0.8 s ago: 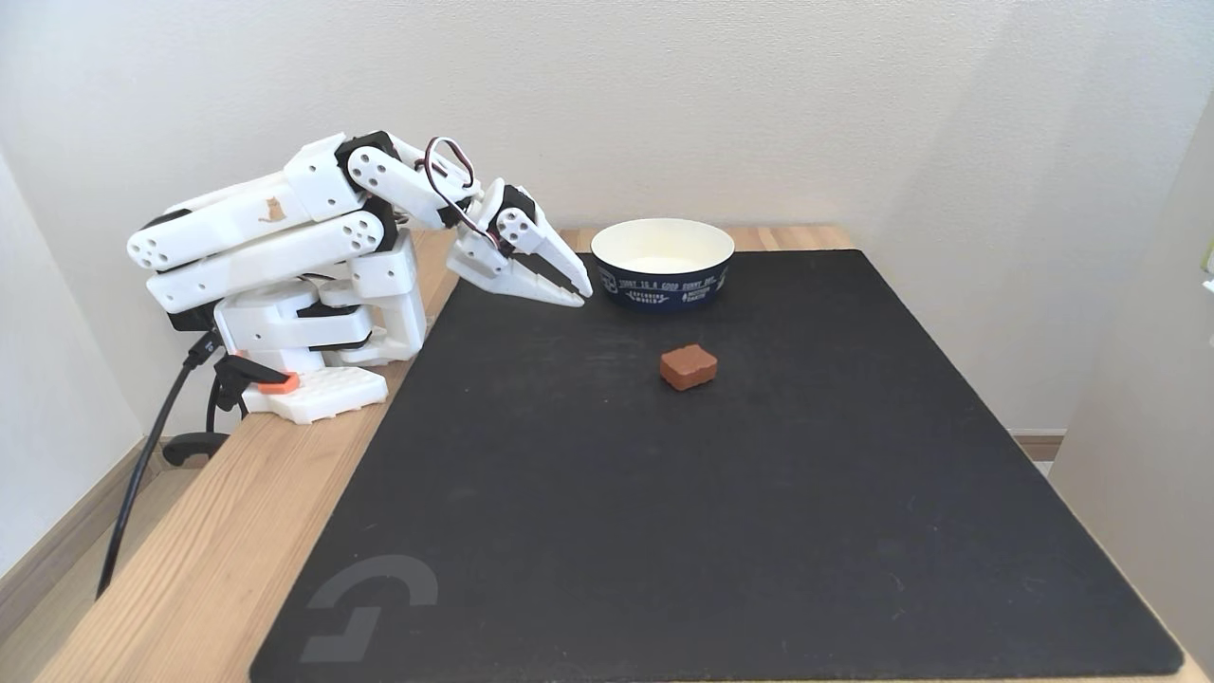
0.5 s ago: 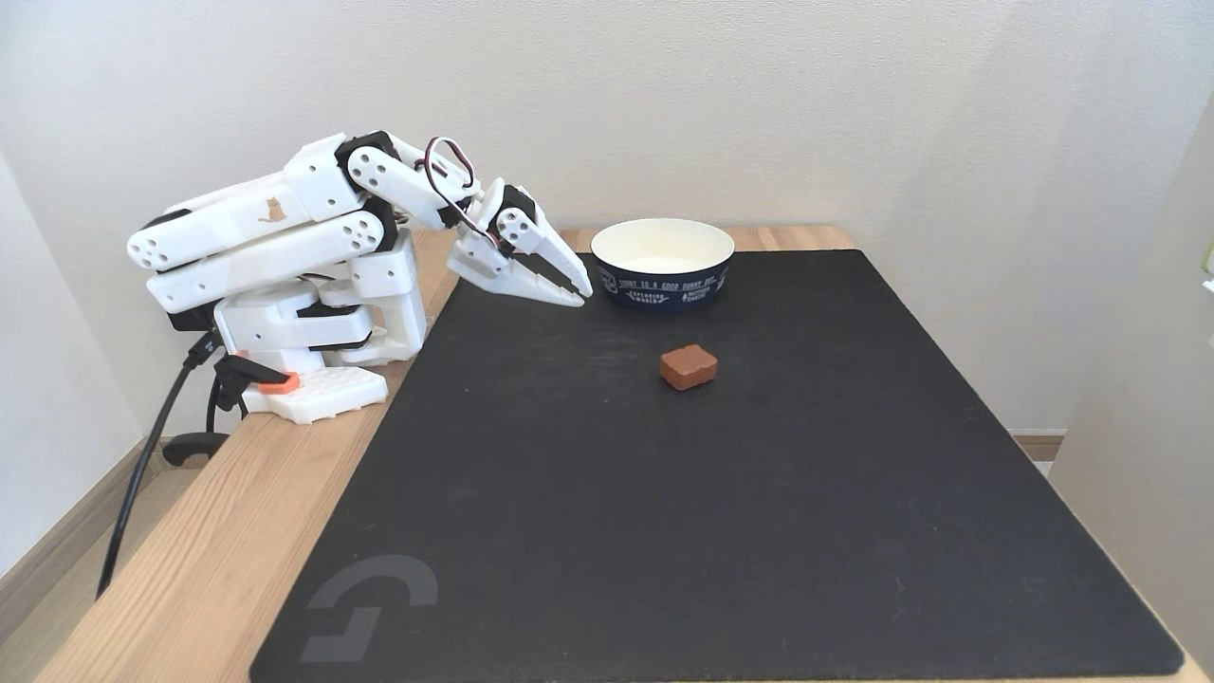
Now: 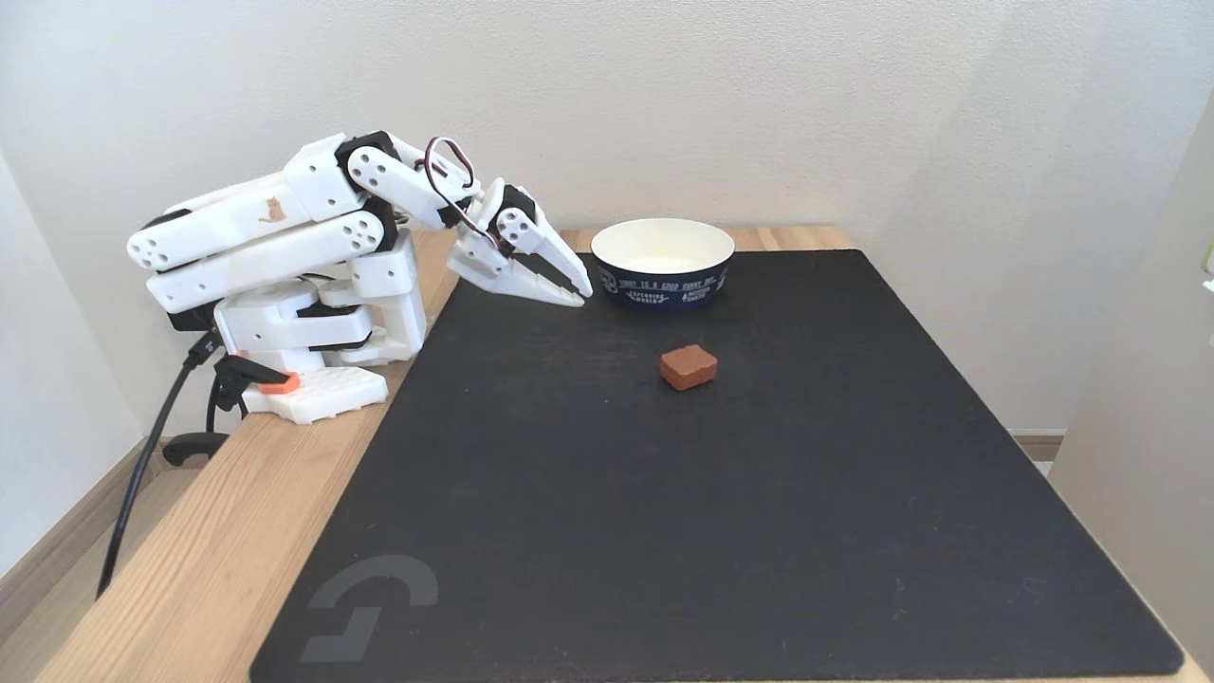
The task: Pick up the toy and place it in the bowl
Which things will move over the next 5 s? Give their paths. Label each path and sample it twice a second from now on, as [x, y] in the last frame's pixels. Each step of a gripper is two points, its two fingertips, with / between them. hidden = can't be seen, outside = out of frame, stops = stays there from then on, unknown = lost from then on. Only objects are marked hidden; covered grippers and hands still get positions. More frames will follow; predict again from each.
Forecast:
brown toy block: [689, 366] [689, 366] [689, 366] [689, 366] [689, 366] [689, 366] [689, 366] [687, 368] [692, 368] [698, 207] [681, 231]
white robot gripper: [582, 304]/[590, 294] [582, 304]/[590, 294] [582, 304]/[616, 246] [595, 294]/[668, 210] [615, 314]/[700, 240] [634, 356]/[717, 294] [653, 398]/[734, 349] [668, 393]/[715, 370] [671, 393]/[721, 376] [687, 231]/[725, 199] [653, 258]/[679, 236]

